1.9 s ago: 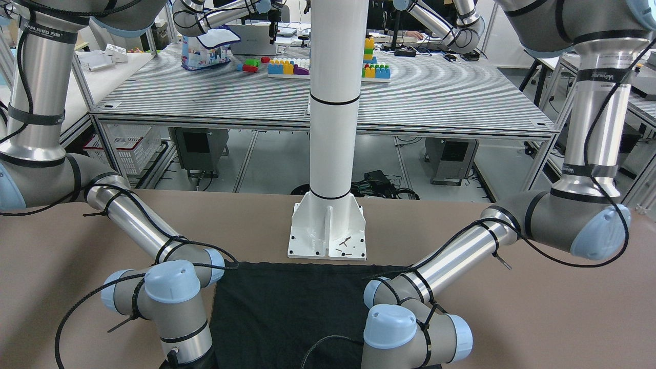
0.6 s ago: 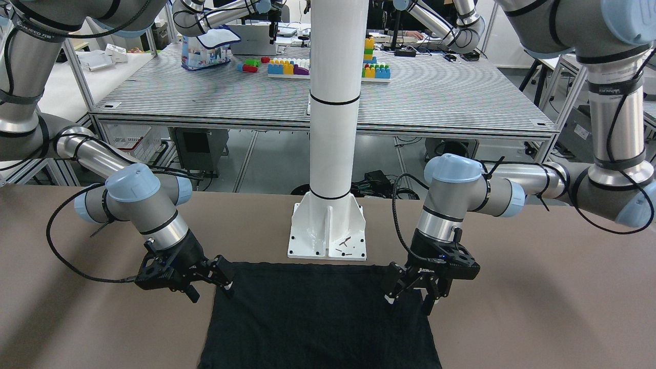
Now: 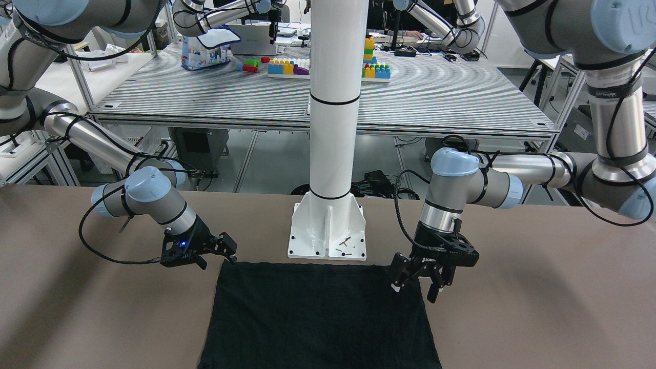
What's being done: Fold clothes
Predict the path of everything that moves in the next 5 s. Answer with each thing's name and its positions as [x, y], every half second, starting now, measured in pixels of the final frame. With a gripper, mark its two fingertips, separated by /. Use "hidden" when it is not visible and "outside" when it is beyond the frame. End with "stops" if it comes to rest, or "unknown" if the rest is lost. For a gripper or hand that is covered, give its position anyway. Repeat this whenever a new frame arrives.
left gripper: [204, 268]/[234, 262] [208, 269]/[238, 263] [211, 269]/[239, 264] [215, 269]/[241, 264] [220, 269]/[241, 264] [230, 266]/[239, 264] [234, 268]/[237, 267] [235, 271]/[238, 270] [237, 273]/[242, 272] stops
right gripper: [395, 290]/[432, 301] [395, 290]/[431, 302] [393, 291]/[430, 303] [392, 292]/[429, 304] [391, 292]/[428, 304] [390, 291]/[427, 304] [391, 287]/[425, 298] [396, 280]/[427, 290] [402, 274]/[432, 283] [401, 271]/[430, 276] [401, 269]/[427, 271]

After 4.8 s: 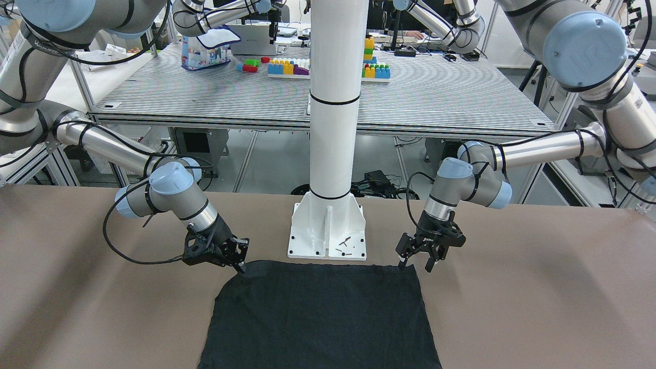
black T-shirt: [320, 318] [320, 318] [320, 318] [320, 318] [320, 317] [319, 311] [317, 299] [315, 287] [316, 295] [317, 306] [318, 316]
left gripper: [240, 273]/[244, 272] [240, 273]/[244, 272] [240, 273]/[244, 272] [240, 273]/[244, 272] [240, 273]/[244, 272] [238, 257]/[241, 256] [233, 227]/[236, 225] [229, 196]/[231, 193] [220, 221]/[223, 217] [211, 250]/[215, 246] [202, 279]/[206, 275]
right gripper: [401, 269]/[428, 271] [401, 269]/[423, 271] [402, 269]/[418, 271] [403, 268]/[413, 270] [404, 266]/[409, 268] [403, 251]/[406, 252] [399, 222]/[403, 224] [396, 193]/[399, 196] [407, 213]/[410, 216] [420, 237]/[423, 240] [433, 261]/[436, 264]

